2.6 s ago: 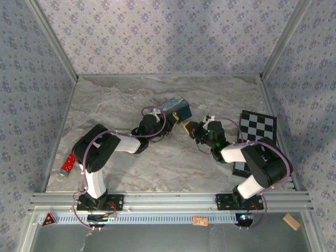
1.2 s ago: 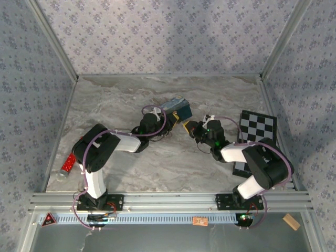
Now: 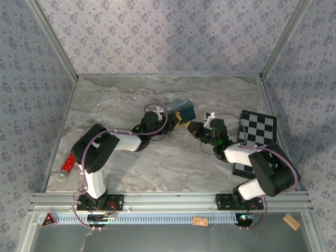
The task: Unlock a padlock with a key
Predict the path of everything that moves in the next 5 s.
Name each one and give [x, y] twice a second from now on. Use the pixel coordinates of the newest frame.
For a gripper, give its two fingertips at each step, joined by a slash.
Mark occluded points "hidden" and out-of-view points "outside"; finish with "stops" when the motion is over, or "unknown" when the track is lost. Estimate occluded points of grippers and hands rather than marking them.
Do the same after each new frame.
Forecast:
blue Starry Night tin box: [178, 113] [181, 114] [183, 118] [185, 122] [187, 125] stops
small metal padlock: [177, 115] [180, 117] [181, 121] [182, 125] stops
small silver key: [178, 113] [180, 115] [181, 119] [183, 124] stops
robot's left gripper: [183, 119]/[183, 119] [185, 121]/[185, 120] [185, 121]/[186, 120] [186, 125]/[187, 125] [185, 133]/[186, 132] stops
robot's right gripper: [186, 123]/[186, 123] [188, 122]/[188, 122] [187, 121]/[187, 121] [189, 126]/[197, 130] [188, 132]/[198, 127] [188, 141]/[198, 134] [185, 143]/[194, 135] [186, 140]/[195, 133] [189, 142]/[199, 135] [187, 143]/[196, 136] [182, 141]/[190, 134]

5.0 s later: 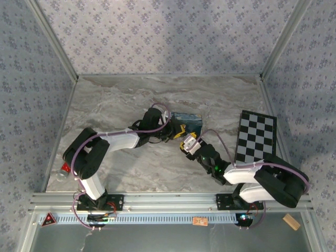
small silver key: [184, 125] [184, 125] [184, 125] [184, 125] [184, 125] [184, 125] [183, 125] [182, 125] [182, 127] [182, 129] [181, 131]
robot's right gripper: [182, 141]/[190, 134] [183, 139]/[188, 135] [184, 140]/[188, 136] [184, 140]/[188, 137] [184, 140]/[188, 137] [184, 138]/[187, 135] [184, 136]/[185, 135] [184, 135]/[185, 135] [183, 136]/[184, 136] [183, 138]/[183, 138] [182, 139]/[182, 139]

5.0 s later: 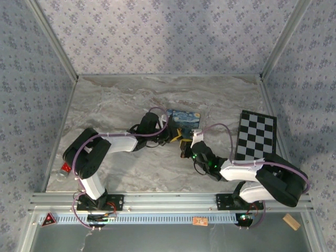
small silver key: [181, 131] [180, 134] [178, 136] [177, 136] [176, 134] [176, 131] [176, 129] [176, 129] [176, 130] [175, 131] [174, 132]
robot's left gripper: [181, 134]/[182, 134] [180, 134]/[181, 133] [179, 133]/[180, 133] [177, 132]/[178, 132] [177, 132]/[178, 132] [177, 133]/[177, 132] [176, 131]/[177, 130] [176, 132]/[177, 132] [176, 132]/[177, 131] stops
robot's right gripper: [182, 139]/[182, 139] [182, 139]/[182, 139] [182, 139]/[182, 139] [178, 141]/[183, 140] [176, 140]/[180, 138] [177, 138]/[178, 138] [178, 136]/[178, 136] [179, 137]/[179, 137] [177, 138]/[180, 137] [177, 145]/[182, 142] [175, 143]/[179, 138]

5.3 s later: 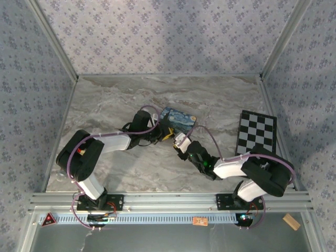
blue Starry Night tin box: [177, 122] [177, 122] [177, 122] [177, 122] [177, 121] [177, 121] [177, 121] [177, 122] [175, 123] [171, 122] [165, 123]
small metal padlock: [172, 131] [171, 131] [171, 130] [171, 130] [171, 129] [172, 127] [172, 127] [172, 132] [169, 136] [166, 137] [164, 141]
small silver key: [173, 133] [172, 133] [172, 131] [172, 131] [172, 129] [173, 126] [173, 125] [172, 133] [170, 140] [166, 143] [164, 149]
robot's left gripper: [172, 132]/[173, 132] [172, 133]/[172, 132] [171, 131]/[172, 130] [171, 131]/[172, 130] [171, 131]/[172, 130] [172, 130]/[172, 129] [173, 128]/[173, 127] [172, 131]/[173, 130] [168, 137]/[169, 137] [166, 141]/[168, 141] [163, 143]/[169, 143]
robot's right gripper: [176, 141]/[181, 137] [175, 143]/[181, 137] [174, 142]/[179, 138] [173, 139]/[176, 135] [174, 137]/[176, 136] [175, 136]/[175, 136] [176, 134]/[176, 134] [176, 137]/[176, 137] [181, 139]/[188, 137] [184, 132]/[191, 130] [185, 130]/[193, 129]

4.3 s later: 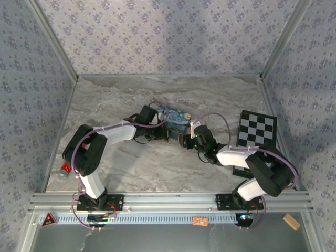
blue Starry Night tin box: [173, 122] [168, 123] [165, 123] [165, 123] [165, 123] [165, 123] [166, 123] stops
small metal padlock: [167, 136] [165, 140] [164, 141] [164, 141] [164, 141] [164, 140] [166, 139] [167, 137] [169, 136] [173, 134] [177, 132]
small silver key: [167, 141] [165, 146] [164, 149] [164, 149] [164, 149] [165, 149] hidden hidden hidden hidden hidden
robot's left gripper: [167, 135]/[168, 135] [166, 141]/[168, 141] [156, 141]/[167, 141] [131, 126]/[143, 123] [139, 126]/[150, 122] [141, 126]/[152, 122] [141, 126]/[152, 121] [142, 125]/[153, 121] [144, 129]/[155, 124] [152, 133]/[163, 128] [152, 134]/[163, 128]
robot's right gripper: [181, 135]/[187, 133] [187, 130]/[194, 129] [186, 129]/[194, 127] [177, 136]/[184, 136] [166, 139]/[171, 139] [162, 137]/[166, 137] [163, 139]/[168, 139] [167, 140]/[169, 139] [172, 136]/[173, 136] [177, 132]/[178, 132] [177, 131]/[178, 131]

